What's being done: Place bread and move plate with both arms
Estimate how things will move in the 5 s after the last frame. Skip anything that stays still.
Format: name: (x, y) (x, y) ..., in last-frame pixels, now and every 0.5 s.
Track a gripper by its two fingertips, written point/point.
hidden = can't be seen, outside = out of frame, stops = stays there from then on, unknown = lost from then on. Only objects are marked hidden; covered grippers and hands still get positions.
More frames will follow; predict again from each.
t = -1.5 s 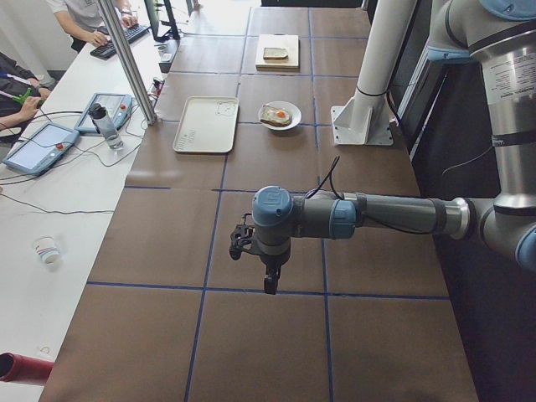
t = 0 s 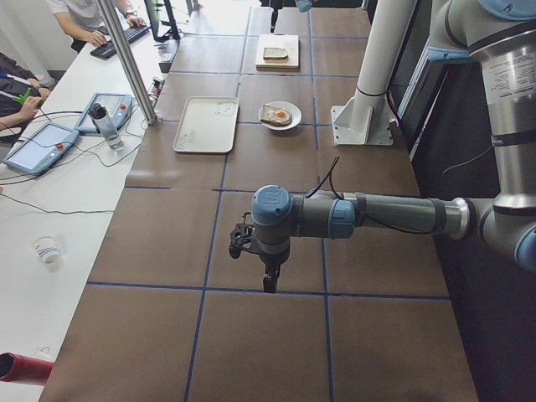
plain bread slice: (276, 54) (276, 54) (276, 54) (276, 54) (276, 54) (276, 54) (276, 54) (272, 55) (262, 61) (261, 74) (266, 90)
robot's right gripper: (273, 32)/(274, 29) (278, 43)/(278, 39) (281, 49)/(282, 46) (283, 51)/(282, 48) (283, 52)/(283, 49) (283, 51)/(283, 51) (283, 51)/(283, 50) (282, 45)/(282, 45) (271, 49)/(271, 49) (262, 66)/(263, 66) (271, 90)/(271, 90)

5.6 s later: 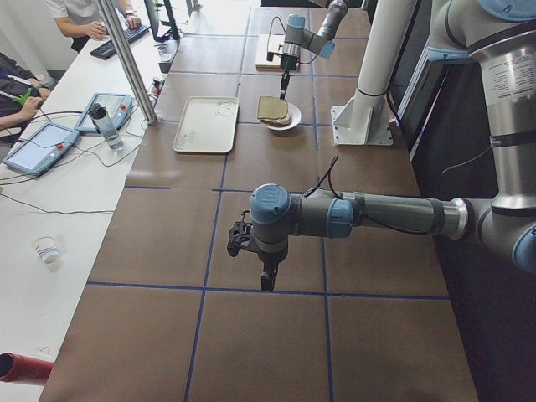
robot's left gripper: (271, 286)/(277, 257) (271, 286)/(277, 257) (271, 286)/(277, 257) (269, 286)/(275, 257) (244, 267)/(254, 240) (223, 242)/(237, 217) (232, 203)/(242, 180) (260, 163)/(263, 140) (279, 134)/(280, 113) (283, 127)/(282, 107) (282, 133)/(281, 114)
robot's right gripper: (284, 101)/(284, 101) (286, 103)/(286, 103) (285, 105)/(285, 104) (270, 89)/(272, 85) (257, 58)/(255, 51) (265, 25)/(260, 18) (283, 11)/(277, 5) (288, 10)/(282, 4) stops

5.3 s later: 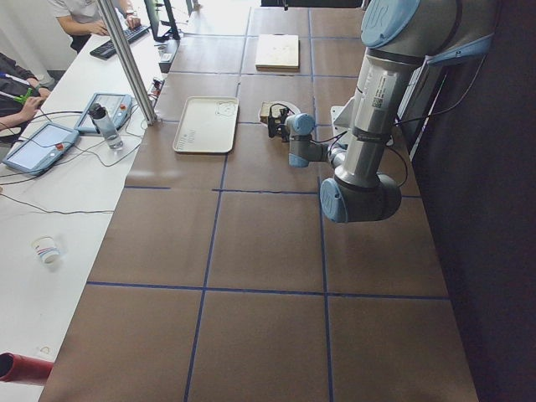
plain bread slice: (276, 111) (275, 110) (275, 109) (275, 107) (275, 106) (264, 104) (242, 101) (220, 99) (212, 103) (208, 109) (204, 115)
white round plate: (280, 116) (280, 115) (280, 113) (280, 112) (280, 110) (268, 108) (246, 106) (225, 104) (216, 108) (211, 116) (206, 123)
robot's left gripper: (281, 136)/(280, 117) (281, 131)/(280, 121) (282, 129)/(281, 123) (283, 127)/(282, 123) (284, 124)/(284, 121) (282, 115)/(282, 114) (264, 107)/(264, 106) (231, 110)/(231, 109) (216, 123)/(216, 123) (215, 132)/(213, 127) (209, 143)/(201, 123)

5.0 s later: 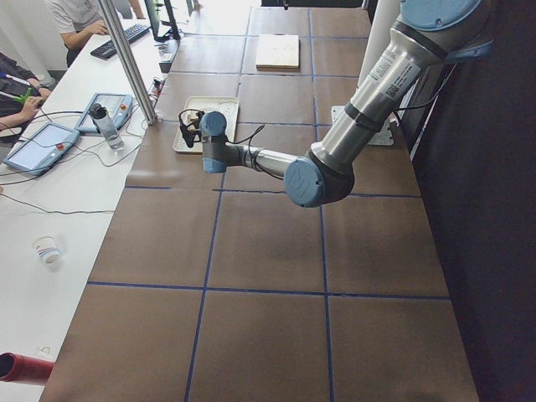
robot's left gripper: (209, 143)/(201, 123) (202, 171)/(201, 148) (183, 218)/(193, 195) (167, 254)/(186, 233) (213, 283)/(227, 256) (251, 305)/(262, 276) (267, 307)/(274, 276) (271, 309)/(276, 277) stops

